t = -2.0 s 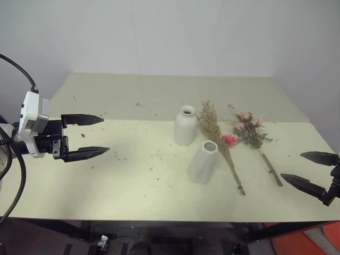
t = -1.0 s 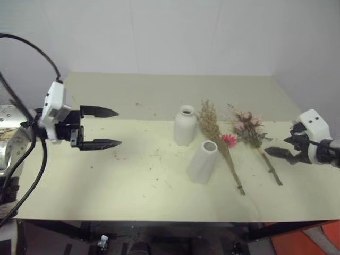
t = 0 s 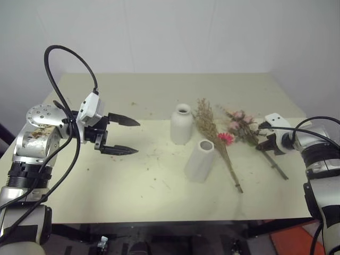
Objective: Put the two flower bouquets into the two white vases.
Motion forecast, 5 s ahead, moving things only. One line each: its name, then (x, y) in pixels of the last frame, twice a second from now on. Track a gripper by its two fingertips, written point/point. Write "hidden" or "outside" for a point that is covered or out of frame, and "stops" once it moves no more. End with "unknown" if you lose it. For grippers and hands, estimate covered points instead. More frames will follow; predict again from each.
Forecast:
pink rose bouquet: (248, 134) (255, 72) (242, 32) (221, 19) (206, 27) (200, 36) (187, 48) (168, 81) (181, 79) (172, 85) (175, 84)
left gripper: (140, 125)/(139, 151) (128, 119)/(130, 144) (121, 116)/(126, 140) (116, 118)/(124, 141) (112, 121)/(120, 143) (109, 120)/(118, 143) (107, 121)/(117, 144) (107, 121)/(117, 144) (108, 121)/(118, 144) (120, 125)/(126, 150) (127, 136)/(130, 163)
right gripper: (259, 145)/(256, 148) (261, 100)/(259, 102) (234, 61)/(232, 63) (207, 46)/(205, 48) (192, 58)/(190, 60) (186, 71)/(184, 73) (180, 86)/(177, 88) (187, 84)/(172, 92) (201, 87)/(188, 96) (232, 98)/(217, 111) (236, 138)/(223, 149)

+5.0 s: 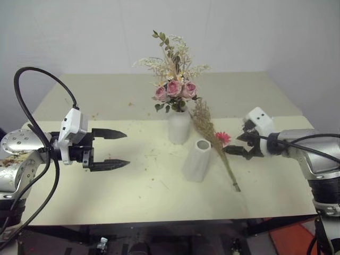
dried grass bouquet with red flowers: (212, 137) (215, 138) (213, 139) (249, 87) (293, 28) (252, 44) (243, 55) (237, 68) (233, 79) (215, 97) (212, 103)
left gripper: (127, 136)/(130, 163) (129, 140)/(131, 166) (121, 139)/(125, 165) (120, 137)/(124, 163) (120, 135)/(123, 161) (119, 135)/(123, 160) (119, 135)/(123, 160) (118, 134)/(122, 160) (117, 131)/(121, 157) stops
right gripper: (236, 138)/(223, 149) (229, 150)/(219, 158) (228, 155)/(225, 157) (244, 109)/(241, 112) (263, 59)/(260, 63) (224, 88)/(221, 90) (218, 100)/(215, 102) (214, 111)/(211, 114) (210, 122)/(207, 124) (214, 125)/(201, 133) (222, 133)/(207, 149)

